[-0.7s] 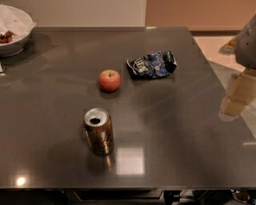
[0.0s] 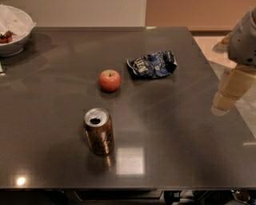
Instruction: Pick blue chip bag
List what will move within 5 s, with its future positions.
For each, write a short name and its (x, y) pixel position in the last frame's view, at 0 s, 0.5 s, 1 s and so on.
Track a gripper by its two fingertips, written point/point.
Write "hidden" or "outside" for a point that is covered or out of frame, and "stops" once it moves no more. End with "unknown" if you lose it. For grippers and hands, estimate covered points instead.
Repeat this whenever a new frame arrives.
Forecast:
blue chip bag: (153, 65) (153, 65) (153, 65) (153, 65) (153, 65) (153, 65) (153, 65) (150, 67) (151, 65) (153, 60) (155, 50)
robot gripper: (218, 113)/(216, 46) (199, 99)/(199, 44) (181, 88)/(183, 41) (171, 81)/(175, 42) (167, 77)/(174, 43) (166, 74)/(174, 46) (164, 74)/(168, 55) (162, 69)/(164, 61) (163, 62)/(164, 58) (165, 52)/(166, 49) (167, 40)/(168, 36)

